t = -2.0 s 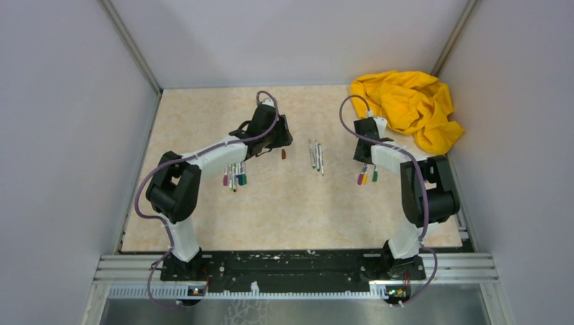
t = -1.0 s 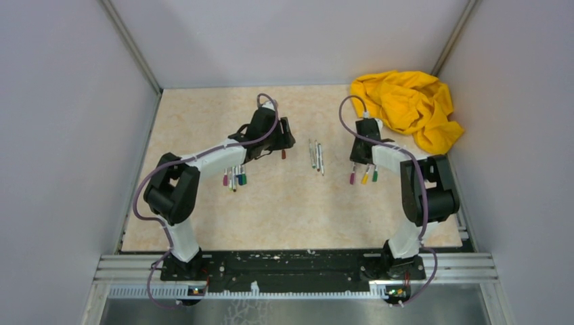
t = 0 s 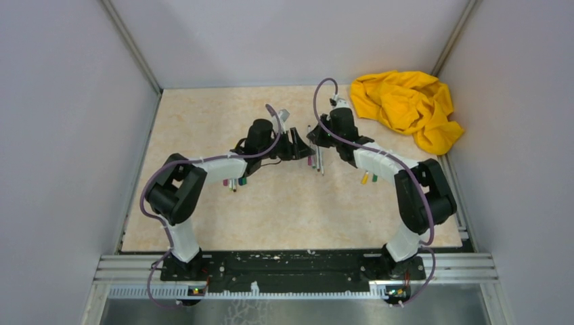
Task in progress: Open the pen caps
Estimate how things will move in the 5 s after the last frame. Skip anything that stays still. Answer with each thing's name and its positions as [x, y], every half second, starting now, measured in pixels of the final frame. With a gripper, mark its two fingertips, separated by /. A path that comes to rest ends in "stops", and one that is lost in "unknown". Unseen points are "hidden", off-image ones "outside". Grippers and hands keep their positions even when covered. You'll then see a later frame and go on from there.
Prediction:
white pen body (magenta): [309, 141] [306, 139] [306, 139] [307, 140] [305, 139] [301, 137] [299, 131] [312, 96] [321, 111] [328, 144] [327, 155]
magenta pen cap: [309, 160] [306, 158] [305, 158] [304, 159] [302, 158] [299, 157] [297, 151] [291, 176] hidden [273, 156] [274, 155]
robot's left gripper: [305, 153]/[315, 152] [307, 156]/[314, 156] [309, 156]/[309, 156] [309, 157]/[309, 157] [309, 156]/[309, 156] [304, 154]/[304, 154] [301, 145]/[301, 145] [294, 182]/[294, 182] [286, 158]/[286, 158] [269, 156]/[270, 156] [266, 152]/[274, 151]
robot's right gripper: [309, 136]/[309, 136] [306, 134]/[306, 134] [306, 133]/[306, 133] [304, 134]/[306, 135] [303, 136]/[304, 136] [301, 132]/[302, 133] [298, 122]/[299, 122] [315, 77]/[316, 77] [321, 100]/[323, 100] [326, 134]/[327, 134] [324, 146]/[325, 146]

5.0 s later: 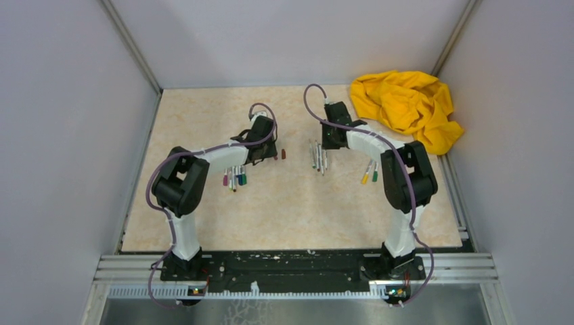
white pen body (yellow): [370, 164] [370, 164] [370, 164] [370, 164] [370, 164] [369, 164] [355, 158] [329, 148] [313, 145] stops
yellow pen cap: [365, 179] [365, 179] [365, 179] [365, 179] [365, 179] [364, 178] [352, 173] [329, 165] [315, 162] hidden hidden
robot's left gripper: [267, 152]/[274, 151] [264, 147]/[276, 144] [275, 139]/[288, 137] [298, 143]/[310, 145] [301, 143]/[312, 145] [301, 143]/[312, 145] [303, 148]/[315, 151] [313, 158]/[323, 160] [315, 160]/[322, 161] [314, 161]/[315, 161] [314, 164]/[316, 164]
robot's right gripper: [324, 147]/[325, 147] [321, 153]/[326, 153] [334, 147]/[341, 148] [363, 155]/[369, 157] [368, 160]/[374, 162] [368, 163]/[373, 165] [354, 157]/[354, 157] [324, 142]/[324, 143] [312, 139]/[312, 139] [309, 140]/[309, 140] [304, 146]/[305, 146]

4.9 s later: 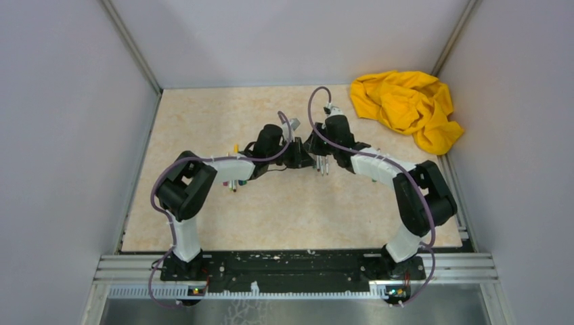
white pen body (yellow): [311, 145] [305, 140] [316, 103] [325, 134] [330, 156] [331, 162] stops
white pen body (green): [377, 161] [377, 161] [377, 161] [377, 161] [377, 161] [377, 161] [377, 161] [377, 161] [377, 161] [370, 157] [336, 146]
green pen cap: [375, 176] [375, 176] [375, 176] [375, 176] [375, 176] [375, 176] [375, 176] [375, 176] [375, 176] [365, 173] [336, 165]
robot's left gripper: [314, 163]/[316, 163] [311, 158]/[313, 158] [299, 180]/[301, 180] [294, 151]/[296, 151] [285, 157]/[292, 157] [283, 147]/[296, 146] [284, 142]/[302, 141] [290, 143]/[307, 143] [292, 143]/[308, 142] [291, 144]/[308, 144] [300, 153]/[314, 154]
robot's right gripper: [304, 145]/[307, 146] [302, 138]/[303, 138] [314, 99]/[315, 99] [326, 139]/[327, 139] [330, 154]/[331, 154] [329, 159]/[334, 159] [344, 149]/[349, 149] [373, 150]/[377, 152] [377, 158]/[382, 160] [374, 158]/[374, 158] [336, 143]/[336, 143]

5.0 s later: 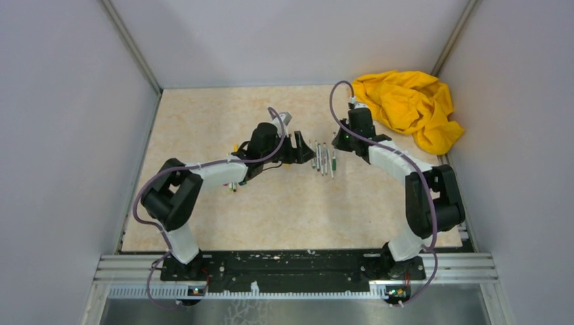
white pen body (green): [334, 145] [316, 140] [309, 142] [307, 141] [306, 144] [306, 142] [305, 139] [302, 136] [312, 103] [327, 144] [332, 154]
green pen cap: [334, 164] [318, 160] [312, 161] [305, 161] [304, 163] [305, 161] [303, 158] [299, 155] [291, 179] [294, 159] [293, 162]
robot's left gripper: [300, 153]/[315, 154] [309, 157]/[320, 157] [313, 157]/[318, 157] [311, 159]/[311, 159] [310, 162]/[310, 162] [310, 161]/[310, 161] [311, 157]/[311, 157] [305, 155]/[305, 155] [295, 178]/[295, 178] [295, 155]/[297, 155] [288, 157]/[294, 156]
robot's right gripper: [334, 143]/[334, 143] [314, 135]/[314, 135] [308, 136]/[308, 136] [307, 136]/[307, 136] [304, 139]/[306, 140] [303, 140]/[305, 140] [301, 141]/[302, 141] [297, 136]/[298, 136] [309, 92]/[310, 92] [327, 137]/[328, 137] [331, 147]/[332, 147]

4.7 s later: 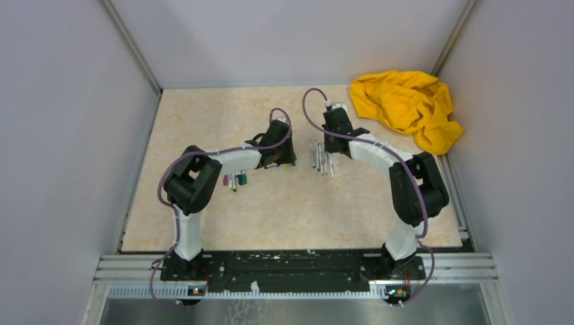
white pen body (green): [330, 152] [334, 155] [338, 161] stops
white pen body (green): [243, 163] [243, 163] [243, 163] [243, 163] [243, 163] [243, 163] [243, 163] [243, 163] [245, 162] [248, 161] [263, 153]
green pen cap: [244, 179] [244, 179] [244, 179] [244, 179] [244, 179] [244, 179] [244, 179] [244, 179] [247, 177] [254, 176] [269, 170]
robot's left gripper: [291, 159]/[295, 158] [286, 156]/[295, 155] [280, 143]/[296, 140] [258, 142]/[275, 137] [221, 138]/[238, 125] [203, 145]/[217, 129] [202, 147]/[216, 131] [202, 148]/[216, 131] [203, 149]/[217, 132] [203, 149]/[217, 133] [221, 155]/[236, 144]
robot's right gripper: [330, 146]/[331, 146] [334, 150]/[334, 150] [334, 157]/[339, 157] [329, 150]/[334, 149] [276, 141]/[282, 139] [246, 156]/[252, 154] [241, 157]/[247, 155] [241, 159]/[247, 157] [241, 160]/[247, 158] [246, 159]/[246, 159] [263, 153]/[263, 153]

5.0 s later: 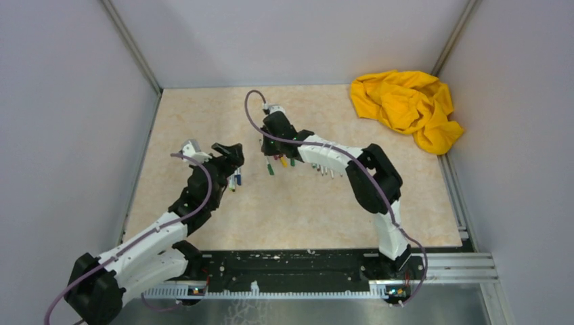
white pen body (green): [265, 152] [261, 145] [263, 141] [264, 142] [266, 142] [268, 142] [268, 142] [268, 142] [270, 140] [275, 122] [282, 118]
green pen cap: [270, 169] [267, 163] [269, 161] [270, 162] [271, 162] [273, 162] [273, 162] [273, 162] [276, 165] [284, 184] hidden
robot's left gripper: [224, 155]/[239, 145] [251, 157]/[264, 151] [266, 160]/[274, 156] [271, 159]/[273, 159] [273, 160]/[274, 159] [274, 160]/[276, 159] [275, 159]/[276, 159] [276, 159]/[277, 158] [278, 162]/[279, 162] [282, 169]/[283, 169] [283, 186]/[285, 185]
robot's right gripper: [263, 150]/[263, 150] [261, 141]/[261, 141] [261, 136]/[261, 136] [262, 138]/[262, 138] [264, 138]/[265, 138] [264, 138]/[266, 138] [264, 139]/[266, 138] [265, 139]/[266, 139] [267, 141]/[268, 141] [268, 136]/[268, 136] [277, 105]/[277, 105]

